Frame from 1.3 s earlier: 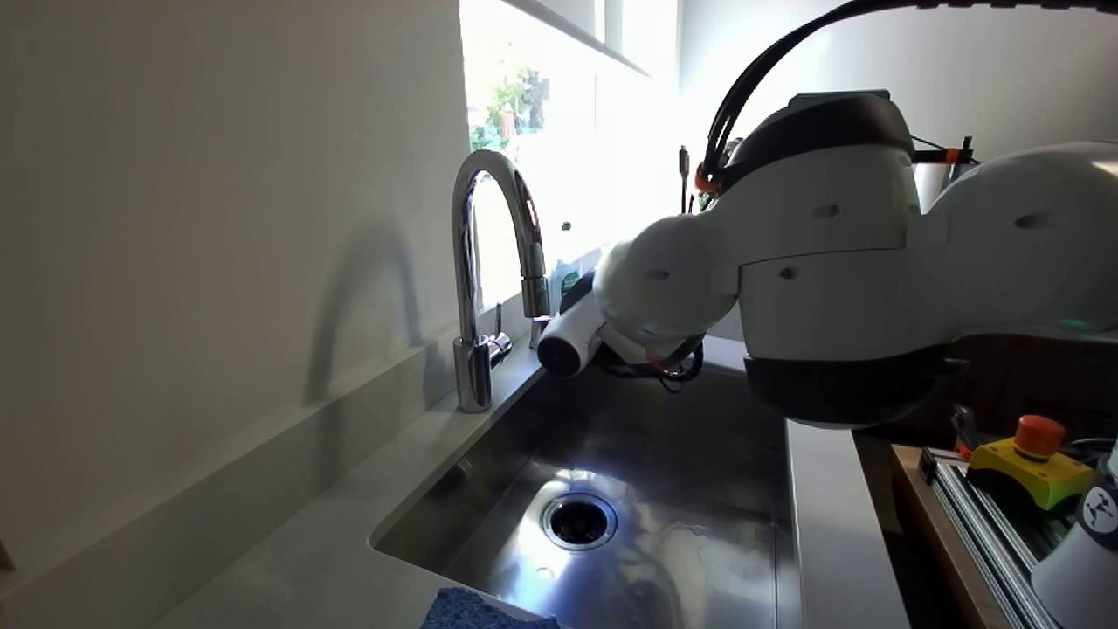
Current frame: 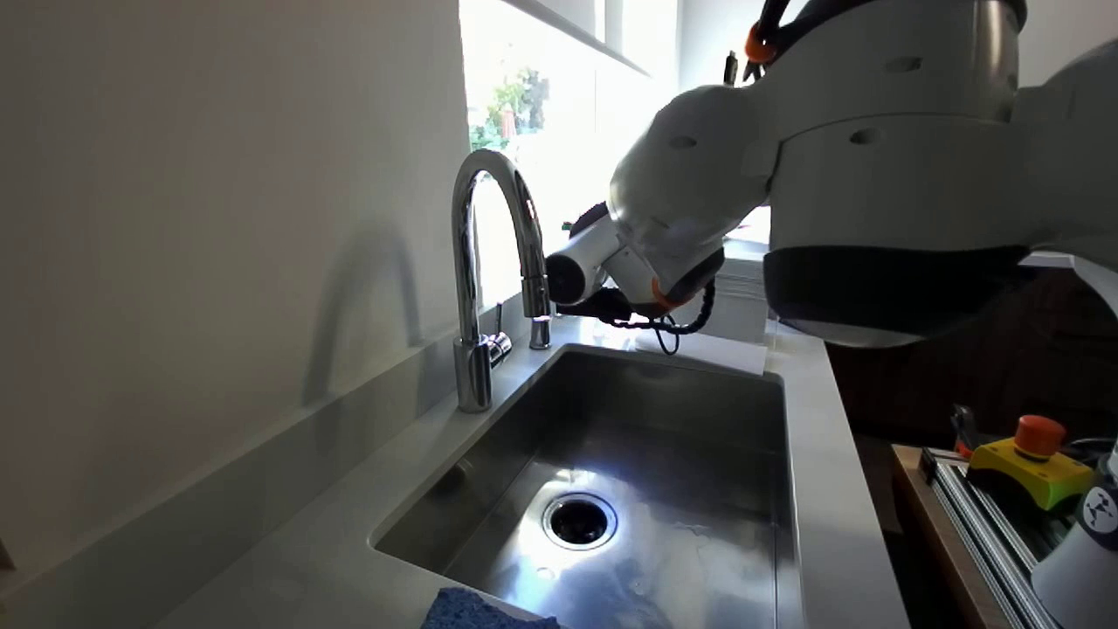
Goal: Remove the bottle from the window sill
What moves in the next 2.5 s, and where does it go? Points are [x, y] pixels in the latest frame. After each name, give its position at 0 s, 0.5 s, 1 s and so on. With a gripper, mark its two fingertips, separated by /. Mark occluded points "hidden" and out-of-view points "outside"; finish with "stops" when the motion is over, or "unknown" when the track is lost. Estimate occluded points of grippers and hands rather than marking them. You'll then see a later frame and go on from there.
gripper: [628, 250]/[587, 247] [640, 227]/[598, 218] [648, 216]/[609, 196] [636, 214]/[600, 187] [638, 217]/[605, 188] [654, 206]/[626, 177]

